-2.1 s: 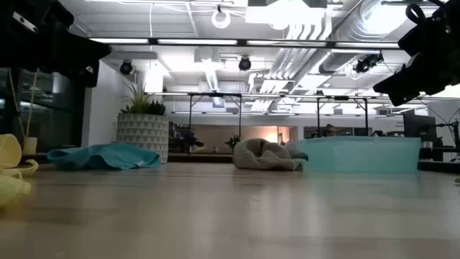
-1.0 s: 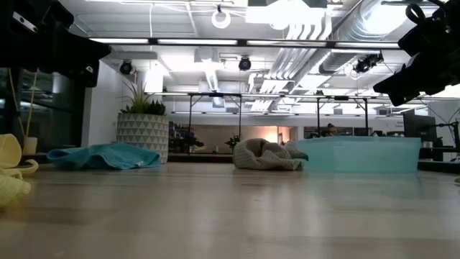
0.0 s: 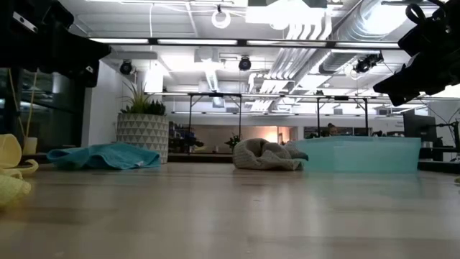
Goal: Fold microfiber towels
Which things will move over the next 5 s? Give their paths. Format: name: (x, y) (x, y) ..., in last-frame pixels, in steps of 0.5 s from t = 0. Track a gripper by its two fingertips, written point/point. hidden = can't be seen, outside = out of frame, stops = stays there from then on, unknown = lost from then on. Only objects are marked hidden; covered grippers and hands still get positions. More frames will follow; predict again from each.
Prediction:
robot's left gripper: (110, 50)/(110, 50) (110, 50)/(110, 50) (110, 50)/(110, 50) (110, 50)/(110, 50) (110, 50)/(110, 50) (110, 50)/(110, 50) (110, 50)/(110, 50) (110, 50)/(110, 50) (110, 50)/(110, 50) (110, 21)/(109, 21) outside
robot's right gripper: (374, 90)/(374, 90) (374, 90)/(374, 90) (374, 90)/(374, 90) (374, 90)/(374, 90) (374, 90)/(374, 90) (374, 90)/(374, 90) (373, 91)/(373, 91) (364, 15)/(364, 15) outside outside (320, 22)/(322, 25)

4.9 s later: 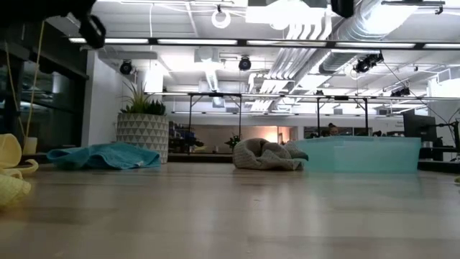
green microfiber towel: (458, 181) (458, 181) (458, 183) (458, 186) (424, 176) (338, 150) (330, 145) (327, 142) stops
robot's left gripper: outside (164, 2)/outside (170, 6)/outside (171, 5)/outside outside outside (208, 67)/(207, 62) (273, 127)/(273, 128) (280, 145)/(278, 148) (279, 151)/(276, 156) (277, 163)/(272, 169)
robot's right gripper: (300, 1)/(301, 2) (425, 81)/(438, 89) (457, 158)/outside outside (440, 166)/(440, 166) (285, 51)/(285, 51) (278, 64)/(278, 64) (277, 66)/(277, 66) (277, 65)/(277, 65) stops

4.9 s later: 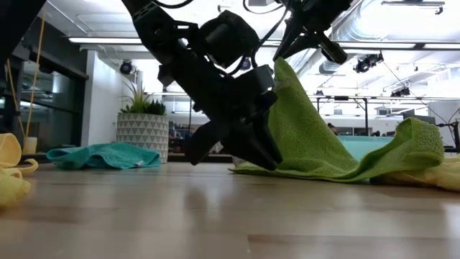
green microfiber towel: (327, 142) (327, 142) (327, 142) (303, 135) (221, 80) (220, 86) (229, 95) (236, 101) (219, 132) (217, 160) (219, 161)
robot's left gripper: (277, 163)/(273, 169) (275, 164)/(271, 169) (273, 166)/(273, 166) (245, 92)/(245, 92) outside outside (170, 6)/(170, 6) (154, 16)/(154, 16) (51, 66)/(51, 66) (99, 98)/(99, 98) (144, 114)/(144, 114)
robot's right gripper: (274, 63)/(274, 63) (274, 63)/(274, 63) (274, 63)/(274, 63) (268, 44)/(268, 44) (294, 31)/(294, 31) (303, 42)/(303, 42) (296, 38)/(296, 38) (315, 34)/(315, 34) (385, 109)/(385, 109) (345, 127)/(345, 127) (317, 133)/(317, 133)

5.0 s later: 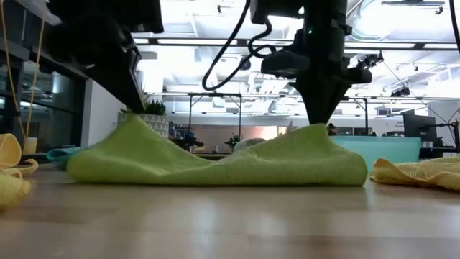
green microfiber towel: (219, 161) (222, 163) (224, 166) (225, 169) (221, 173) stops
robot's left gripper: (144, 114)/(144, 114) (138, 127)/(138, 127) (139, 126)/(139, 126) (142, 124)/(142, 127) (149, 98)/(150, 98) (167, 62)/(165, 49) (137, 76)/(123, 67) (107, 150)/(86, 155) (104, 181)/(85, 188) (91, 186)/(90, 187) (94, 186)/(94, 186)
robot's right gripper: (317, 133)/(317, 133) (314, 133)/(314, 133) (310, 133)/(310, 133) (306, 132)/(313, 132) (361, 129)/(369, 122) (367, 98)/(383, 115) (328, 78)/(324, 98) (336, 121)/(323, 125) (341, 118)/(327, 122) (370, 145)/(342, 146) (362, 174)/(333, 168)

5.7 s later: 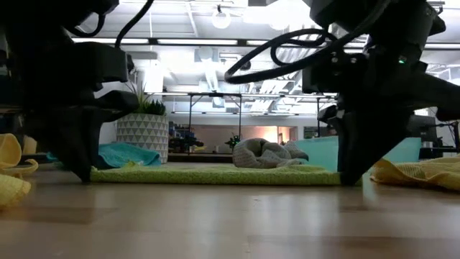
green microfiber towel: (224, 174) (234, 157) (238, 159) (238, 163) (237, 166) (237, 168) (237, 168) (239, 168) (241, 168) (262, 164) (295, 154)
robot's left gripper: (91, 185)/(91, 185) (101, 140)/(100, 140) (137, 140)/(137, 140) (142, 139)/(142, 139) (139, 147)/(140, 147) (119, 136)/(119, 137) (136, 114)/(134, 104) (118, 154)/(118, 152) (115, 177)/(114, 176) (130, 165)/(129, 163) (159, 148)/(159, 147)
robot's right gripper: (352, 194)/(350, 193) (362, 147)/(362, 147) (338, 151)/(338, 151) (333, 152)/(333, 152) (324, 150)/(329, 151) (343, 134)/(353, 137) (342, 127)/(357, 146) (331, 160)/(347, 175) (325, 170)/(339, 183) (350, 151)/(350, 152) (344, 107)/(344, 107)

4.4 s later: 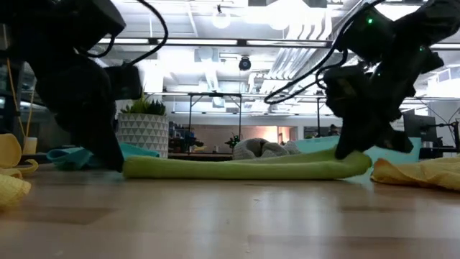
green microfiber towel: (249, 167) (298, 155) (279, 149) (253, 145) (241, 148) (240, 149) (230, 157) stops
robot's left gripper: (125, 170)/(125, 168) (161, 138)/(160, 137) (167, 178)/(167, 178) (175, 177)/(175, 177) (176, 177)/(176, 177) (176, 176)/(176, 176) (176, 176)/(176, 176) (179, 168)/(179, 168) (174, 130)/(173, 129) (180, 134)/(168, 140) (194, 145)/(178, 159)
robot's right gripper: (341, 159)/(342, 160) (353, 114)/(353, 114) (307, 104)/(307, 104) (242, 102)/(242, 102) (217, 115)/(217, 115) (213, 117)/(214, 120) (199, 73)/(210, 98) (264, 75)/(269, 96) (282, 73)/(285, 92) (292, 65)/(296, 80) (290, 67)/(295, 81)

